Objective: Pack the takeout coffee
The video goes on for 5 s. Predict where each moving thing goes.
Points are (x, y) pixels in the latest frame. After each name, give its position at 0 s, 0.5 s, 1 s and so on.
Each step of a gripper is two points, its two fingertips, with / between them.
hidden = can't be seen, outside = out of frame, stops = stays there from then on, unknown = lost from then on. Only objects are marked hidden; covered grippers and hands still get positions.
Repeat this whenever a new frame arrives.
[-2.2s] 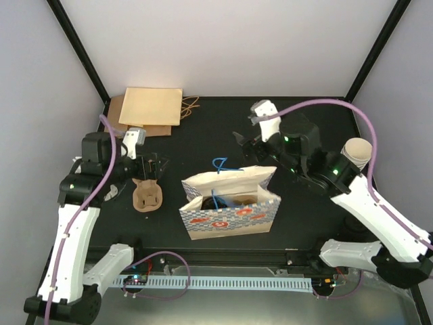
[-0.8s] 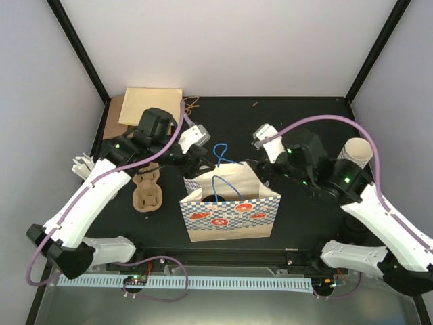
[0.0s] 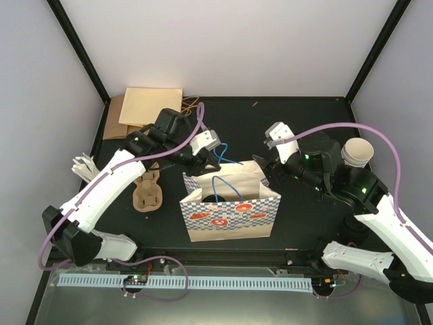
checkered paper bag: (230, 202) (229, 200) (217, 184) (205, 168) (191, 153) (185, 147) stops
robot's left gripper: (217, 161)/(219, 169) (218, 165)/(218, 165) (202, 148)/(202, 149) (181, 129)/(181, 129) (161, 122)/(161, 122) (155, 120)/(159, 120) (141, 119)/(160, 123) (127, 134)/(154, 135) (141, 168)/(163, 168) (170, 174)/(186, 180) (181, 159)/(198, 174)
robot's right gripper: (255, 156)/(275, 138) (254, 156)/(274, 137) (261, 148)/(285, 132) (264, 146)/(288, 132) (264, 148)/(288, 135) (259, 154)/(283, 141) (254, 162)/(280, 148) (254, 159)/(281, 151) (264, 155)/(289, 150) (270, 143)/(300, 140) (311, 129)/(343, 137)

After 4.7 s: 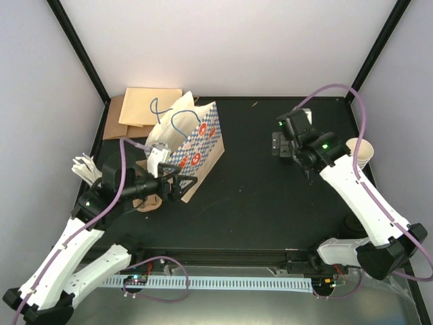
single paper coffee cup: (354, 154) (354, 154) (354, 154) (354, 154) (354, 154) (354, 154) (354, 153) (361, 141) (334, 131) (281, 161) (244, 187)
robot's left gripper: (180, 169)/(196, 179) (181, 157)/(198, 175) (181, 163)/(197, 183) stops
robot's right gripper: (280, 140)/(311, 140) (336, 131)/(367, 144) (339, 137)/(353, 143) (341, 140)/(351, 144) (342, 141)/(348, 143) (344, 144)/(346, 144) (347, 145)/(347, 145) (359, 131)/(359, 131) (345, 111)/(345, 111) (266, 155)/(266, 155) (237, 181)/(237, 181)

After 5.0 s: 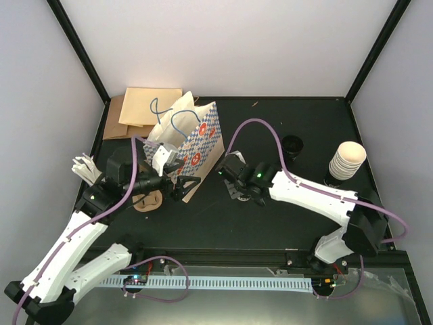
robot's left gripper: (184, 163)/(200, 179) (184, 163)/(199, 179) (183, 163)/(199, 179) (183, 164)/(200, 179) (184, 165)/(200, 180) (185, 165)/(201, 179) (186, 164)/(202, 179) (187, 165)/(203, 179) (193, 167)/(206, 184) (192, 169)/(203, 189) (190, 169)/(201, 191)
robot's right gripper: (237, 181)/(237, 181) (232, 184)/(237, 182) (234, 177)/(251, 171) (250, 174)/(279, 173) (260, 177)/(288, 180) (266, 182)/(293, 189) (295, 186)/(318, 202) (333, 190)/(350, 214) (348, 202)/(360, 228) (354, 209)/(363, 236) (372, 216)/(373, 243)

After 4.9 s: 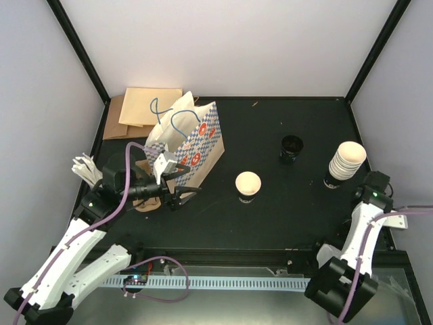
stack of black lids: (354, 225) (354, 225) (354, 225) (353, 222) (353, 221) (349, 215) (338, 203) (321, 198) (306, 194) (291, 190) (287, 188)
single black lid: (357, 221) (357, 221) (356, 221) (355, 219) (355, 218) (350, 212) (339, 200) (323, 194) (307, 190) (292, 185) (287, 184)
robot's right gripper: (369, 214)/(372, 241) (381, 225)/(379, 251) (378, 226)/(375, 253) (372, 221)/(369, 244) (371, 220)/(368, 243) (368, 213)/(366, 236) (356, 199)/(356, 221) (337, 188)/(339, 209) (317, 180)/(320, 200) (303, 178)/(306, 198) (298, 176)/(300, 200)

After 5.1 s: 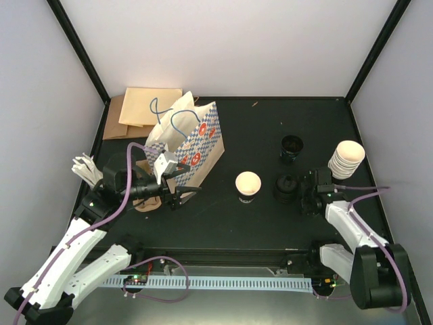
robot's left gripper: (190, 168)/(201, 190) (187, 165)/(200, 186) (179, 166)/(196, 184) (177, 164)/(195, 183) stops
robot's right gripper: (301, 180)/(303, 204) (312, 183)/(321, 208) (313, 180)/(331, 200) (310, 175)/(332, 192) (285, 175)/(311, 183) (277, 176)/(304, 180) (276, 175)/(303, 178) (275, 176)/(301, 178) (276, 177)/(298, 179) (276, 178)/(297, 179) (278, 181)/(298, 182)

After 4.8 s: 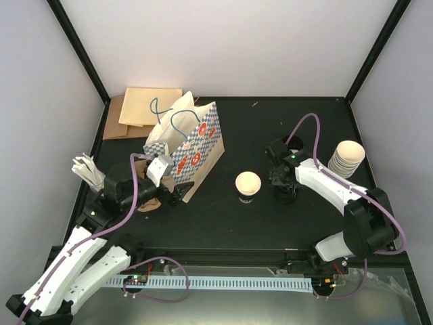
single black lid: (286, 185) (286, 185) (286, 186) (286, 185) (285, 184) (282, 182) (264, 178) (255, 181) (247, 183) stops
robot's left gripper: (175, 164)/(194, 183) (175, 164)/(194, 183) (175, 164)/(194, 183) (176, 164)/(194, 183) (176, 164)/(194, 183) (178, 165)/(196, 184) (184, 169)/(201, 182) (182, 168)/(198, 181) (186, 170)/(201, 184) (195, 174)/(208, 189) (200, 175)/(213, 190)
robot's right gripper: (277, 180)/(298, 182) (277, 180)/(297, 183) (276, 182)/(297, 185) (278, 180)/(297, 184) (279, 178)/(299, 182) (274, 173)/(294, 175) (252, 176)/(271, 171) (243, 181)/(261, 174) (240, 185)/(258, 177) stops

